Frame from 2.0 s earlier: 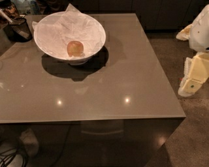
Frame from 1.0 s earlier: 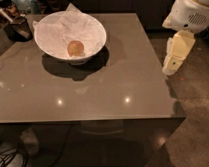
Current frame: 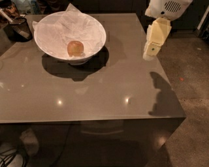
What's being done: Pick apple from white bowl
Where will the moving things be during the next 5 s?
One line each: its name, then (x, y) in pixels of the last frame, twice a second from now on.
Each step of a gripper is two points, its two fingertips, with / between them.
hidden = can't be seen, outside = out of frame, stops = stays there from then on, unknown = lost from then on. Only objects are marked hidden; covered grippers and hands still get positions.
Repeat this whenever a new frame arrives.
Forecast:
robot gripper: (148, 59)/(149, 52) (129, 47)/(131, 43) (115, 38)/(118, 36) (109, 38)/(112, 36) (96, 38)/(99, 36) (90, 38)/(93, 36) (85, 38)/(88, 36) (79, 39)/(83, 36) (75, 39)/(79, 37) (72, 40)/(76, 38) (69, 40)/(74, 39)

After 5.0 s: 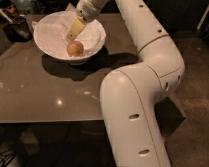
robot gripper: (69, 40)/(74, 39) (69, 43)/(74, 41) (72, 46)/(76, 44) (72, 47)/(77, 45) (71, 48)/(76, 45) (70, 48)/(76, 46) (70, 48)/(77, 46) (72, 49)/(78, 48) stops

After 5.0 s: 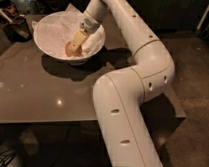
red-yellow apple: (73, 49) (73, 49) (73, 49) (74, 50) (74, 49) (74, 49) (74, 49) (73, 46) (73, 41) (72, 36) (70, 31)
robot gripper: (72, 50)/(77, 49) (71, 51)/(77, 49) (70, 52)/(76, 49) (69, 52)/(76, 50) (70, 53)/(76, 50) (71, 54)/(76, 50) (72, 55)/(76, 51) (71, 52)/(75, 48) (71, 46)/(74, 43) (70, 42)/(73, 39) (69, 38)/(72, 35)

